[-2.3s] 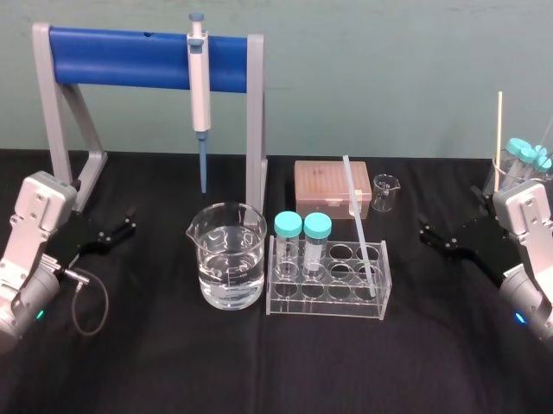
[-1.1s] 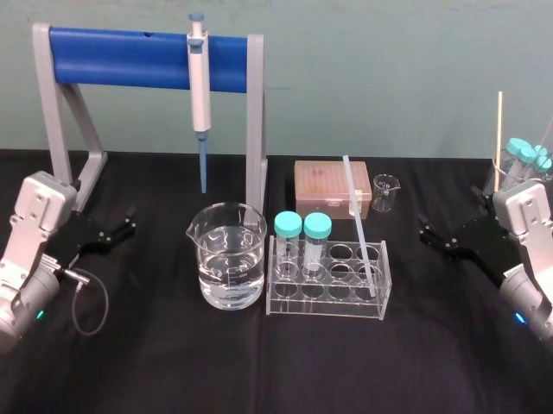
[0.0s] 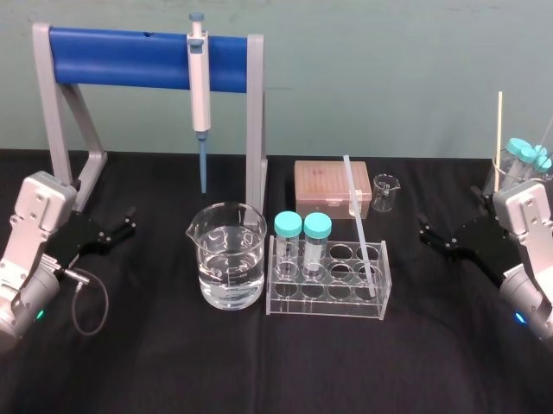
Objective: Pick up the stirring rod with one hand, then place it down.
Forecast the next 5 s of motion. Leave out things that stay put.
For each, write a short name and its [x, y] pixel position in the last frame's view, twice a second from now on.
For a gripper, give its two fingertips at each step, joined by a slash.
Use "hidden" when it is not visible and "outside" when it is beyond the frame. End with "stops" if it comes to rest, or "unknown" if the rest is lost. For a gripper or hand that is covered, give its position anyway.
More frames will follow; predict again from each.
translucent white stirring rod: [359, 226] [359, 226] [359, 226] [359, 226] [359, 226] [359, 226] [359, 226] [359, 226] [360, 226] [362, 223] [359, 207]
robot's right gripper: [418, 214]/[466, 190] [405, 197]/[452, 176] [356, 184]/[401, 163] [336, 189]/[379, 171] [324, 195]/[366, 179] [321, 187]/[363, 171] [321, 187]/[363, 170] [327, 184]/[357, 172] [338, 180]/[349, 176] [343, 180]/[347, 178] [338, 163]/[343, 161]

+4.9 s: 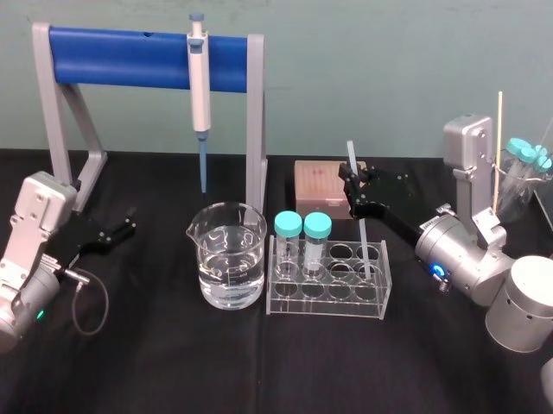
translucent white stirring rod: [359, 210] [369, 174] [388, 134] [397, 122] [399, 125] [398, 124] [397, 123] [397, 125] [395, 129] stops
robot's right gripper: [339, 166]/[343, 164] [347, 136]/[352, 134] [377, 75]/[382, 73] [386, 70]/[391, 68] [386, 74]/[391, 72] [383, 73]/[389, 70] [384, 72]/[389, 69] [382, 74]/[387, 72] [380, 78]/[386, 75] stops

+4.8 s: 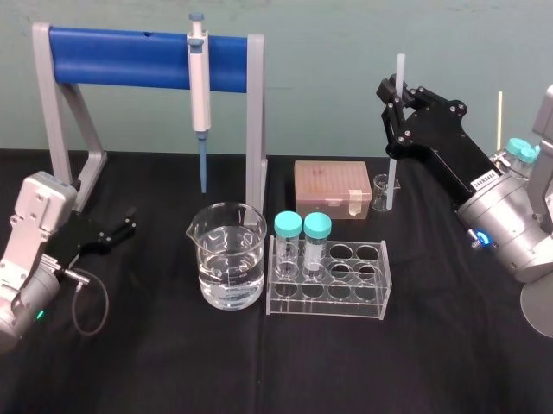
translucent white stirring rod: [395, 131] [394, 130] [395, 140] [385, 168] [378, 181] [372, 189] [367, 198] [364, 206] [362, 215] [360, 222] [360, 225]
robot's right gripper: [379, 81]/[385, 79] [379, 80]/[384, 78] [381, 91]/[386, 89] [370, 120]/[374, 117] [362, 138]/[366, 136] [358, 139]/[362, 137] [350, 153]/[354, 150] [346, 165]/[349, 163] [341, 177]/[344, 174] [343, 178]/[347, 176] [335, 179]/[350, 170]

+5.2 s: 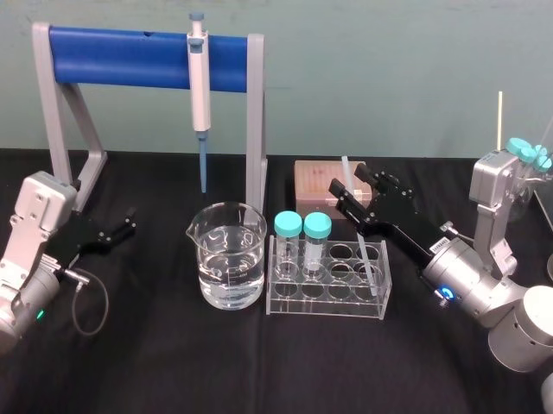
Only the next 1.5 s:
robot's right gripper: [330, 180]/[353, 168] [323, 185]/[361, 164] [390, 134]/[437, 120] [407, 172]/[454, 163]

